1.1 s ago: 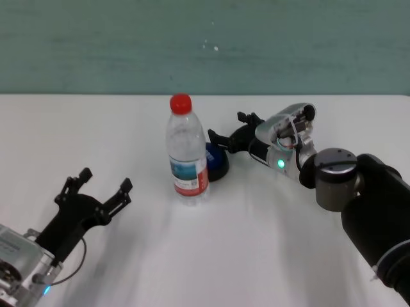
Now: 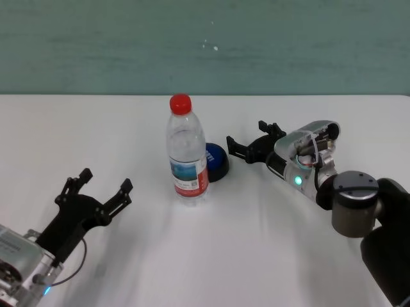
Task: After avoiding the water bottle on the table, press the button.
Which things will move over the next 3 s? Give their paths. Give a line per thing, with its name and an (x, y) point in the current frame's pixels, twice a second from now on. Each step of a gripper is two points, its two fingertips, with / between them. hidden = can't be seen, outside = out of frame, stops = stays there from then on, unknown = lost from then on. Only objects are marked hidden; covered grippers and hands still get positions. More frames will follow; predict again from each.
robot's right gripper: (225, 134)/(256, 120) (232, 136)/(265, 122) (237, 141)/(271, 127) (238, 145)/(274, 131) (237, 151)/(274, 138) (239, 159)/(276, 146) (239, 161)/(277, 149)

